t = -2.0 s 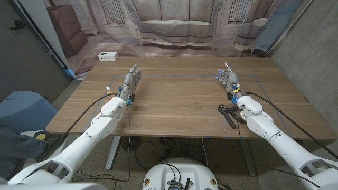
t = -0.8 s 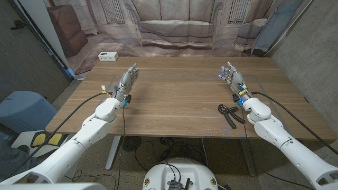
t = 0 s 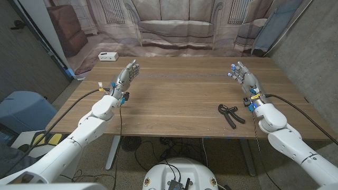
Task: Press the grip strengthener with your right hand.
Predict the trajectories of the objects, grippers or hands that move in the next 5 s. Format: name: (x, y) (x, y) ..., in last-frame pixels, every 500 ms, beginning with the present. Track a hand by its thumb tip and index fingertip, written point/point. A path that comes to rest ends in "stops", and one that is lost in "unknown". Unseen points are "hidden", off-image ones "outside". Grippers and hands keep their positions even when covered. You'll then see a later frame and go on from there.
right robot hand: (239, 62)/(233, 65) (244, 66)/(239, 69) (246, 68)/(242, 70) (247, 71)/(244, 72) (247, 73)/(248, 75) (249, 77)/(250, 78) (251, 82)/(253, 81) (252, 87)/(254, 84) (249, 92)/(254, 87) (245, 97)/(253, 89) (242, 100)/(252, 91)

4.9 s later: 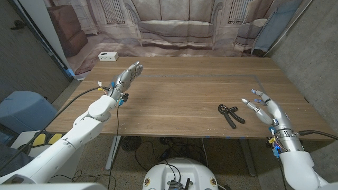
right robot hand: (242, 99)/(252, 90) (239, 102)/(250, 92) (236, 106)/(249, 94) (233, 109)/(247, 96) (232, 113)/(245, 98) (231, 115)/(244, 99) (228, 115)/(242, 101) (226, 116)/(241, 103) (225, 117)/(240, 103) (225, 118)/(240, 105) (226, 119)/(240, 107)

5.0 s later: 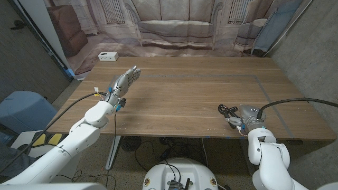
right robot hand: (226, 119)/(240, 107) (226, 119)/(240, 108) (226, 120)/(240, 110) (226, 121)/(240, 111) (226, 122)/(240, 113) (226, 123)/(239, 114) (226, 123)/(238, 114) stops

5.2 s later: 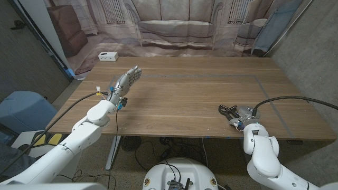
black grip strengthener: (231, 114) (230, 111) (230, 108) (230, 105) (230, 102) (230, 100) (230, 98) (230, 97) (230, 98) (230, 99) (231, 101)
right robot hand: (230, 122)/(237, 112) (229, 117)/(234, 108) (229, 114)/(233, 105) (228, 110)/(233, 101) (228, 108)/(233, 99) (227, 105)/(233, 97) (227, 104)/(233, 96) (227, 104)/(232, 95) (227, 104)/(232, 96) (227, 104)/(232, 97) (227, 106)/(233, 99)

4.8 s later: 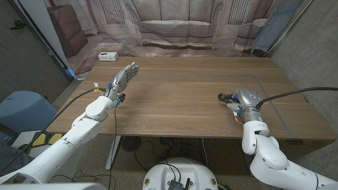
black grip strengthener: (230, 99) (231, 104) (231, 108) (231, 109) (231, 111) (231, 113) stops
right robot hand: (227, 105)/(232, 97) (227, 108)/(233, 101) (227, 112)/(233, 105) (228, 113)/(233, 107) (228, 117)/(232, 111) (228, 120)/(232, 115) (227, 121)/(232, 115) (227, 120)/(232, 114) (227, 119)/(233, 113) (226, 116)/(234, 108) (226, 112)/(235, 104)

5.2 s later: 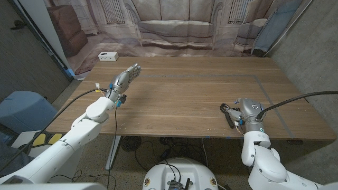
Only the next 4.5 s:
right robot hand: (226, 109)/(234, 102) (225, 103)/(234, 96) (225, 96)/(232, 90) (222, 89)/(228, 85) (221, 82)/(226, 79) (222, 76)/(224, 76) (223, 72)/(222, 74) (225, 69)/(221, 72) (226, 69)/(222, 72) (228, 69)/(224, 72)

